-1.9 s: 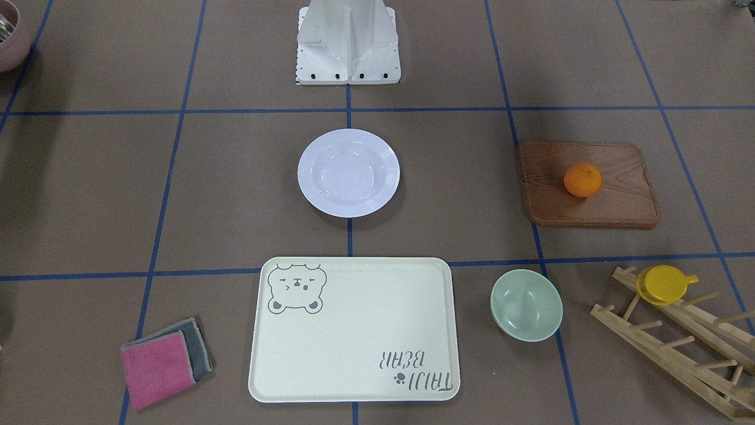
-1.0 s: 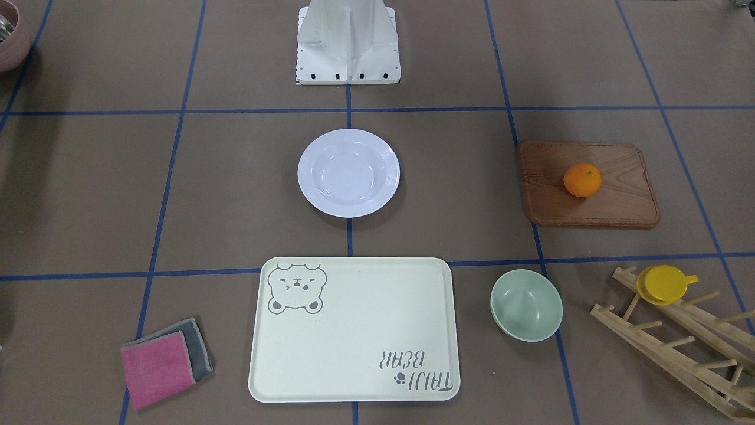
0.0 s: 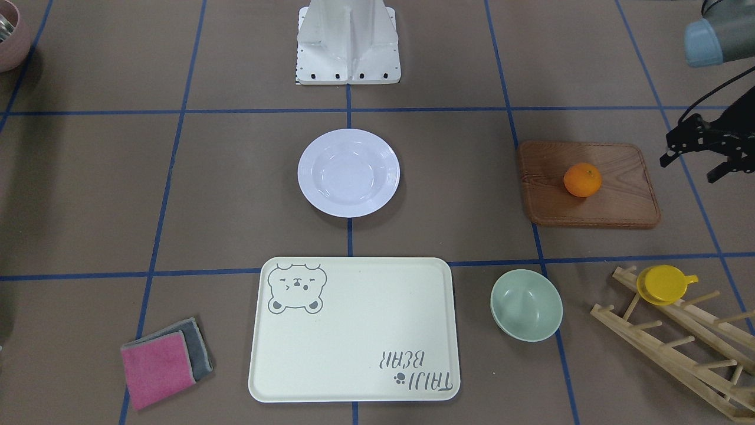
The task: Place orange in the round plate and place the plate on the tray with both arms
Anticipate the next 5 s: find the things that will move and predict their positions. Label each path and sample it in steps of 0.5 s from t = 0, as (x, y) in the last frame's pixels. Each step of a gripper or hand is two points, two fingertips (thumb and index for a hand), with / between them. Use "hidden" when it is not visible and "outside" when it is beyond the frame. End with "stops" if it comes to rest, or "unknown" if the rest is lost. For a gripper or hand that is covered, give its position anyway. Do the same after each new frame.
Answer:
orange: (582, 179) (582, 179) (582, 179) (582, 179) (577, 175) (569, 168) (542, 162) (439, 157) (363, 156) (352, 167) (342, 176)
human hand: outside outside (754, 149)/(743, 138) (701, 153)/(684, 143) outside outside outside outside outside outside outside
robot's left gripper: (708, 179)/(663, 165) (637, 181)/(595, 172) (611, 179)/(571, 169) (608, 180)/(569, 171) (604, 187)/(567, 177) (597, 185)/(567, 176) (566, 166)/(532, 158) (451, 149)/(418, 146) (372, 160)/(340, 160) (365, 174)/(333, 174) (370, 166)/(329, 165)

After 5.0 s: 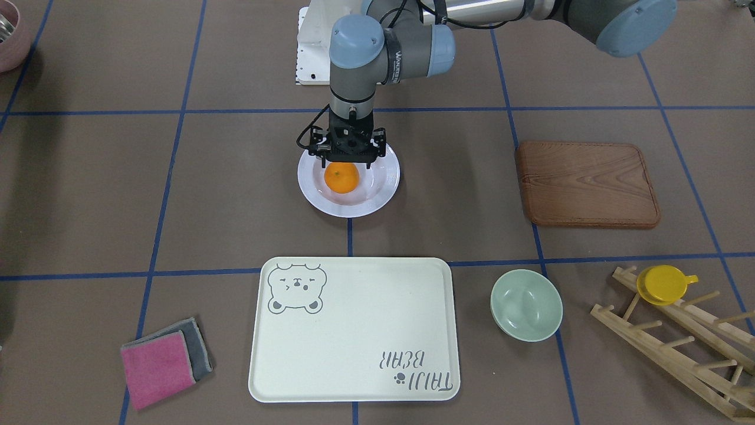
orange: (341, 176) (348, 172) (349, 171) (349, 171) (349, 171) (349, 171) (350, 173) (354, 183) (358, 193) (364, 197) (371, 223)
white round plate: (348, 172) (348, 172) (348, 172) (348, 172) (348, 172) (348, 172) (349, 173) (354, 178) (360, 182) (359, 182) (362, 208)
robot's left gripper: (368, 167)/(328, 166) (453, 156)/(408, 148) (637, 170)/(585, 156) outside outside outside outside stops
robot's right gripper: outside outside (60, 167)/(14, 179) (187, 148)/(149, 153) (270, 129)/(240, 130) (320, 135)/(295, 133) (328, 150)/(304, 146) (329, 165)/(311, 161) (326, 171)/(319, 170) (326, 166)/(323, 166) (327, 161)/(326, 161)

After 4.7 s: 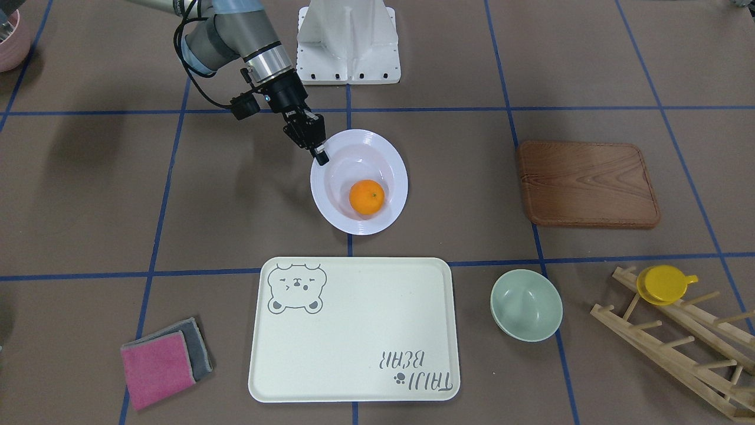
orange: (367, 197) (374, 238) (381, 280) (371, 311) (358, 339) (353, 342) (348, 341) stops
white round plate: (359, 182) (364, 223) (369, 264) (361, 295) (348, 323) stops
robot's right gripper: (325, 164)/(323, 164) (327, 166)/(327, 166) (336, 225)/(335, 225) (317, 287)/(316, 287) (323, 284)/(313, 280) (320, 244)/(283, 241) (229, 229)/(178, 231) (71, 221)/(12, 236) outside outside outside

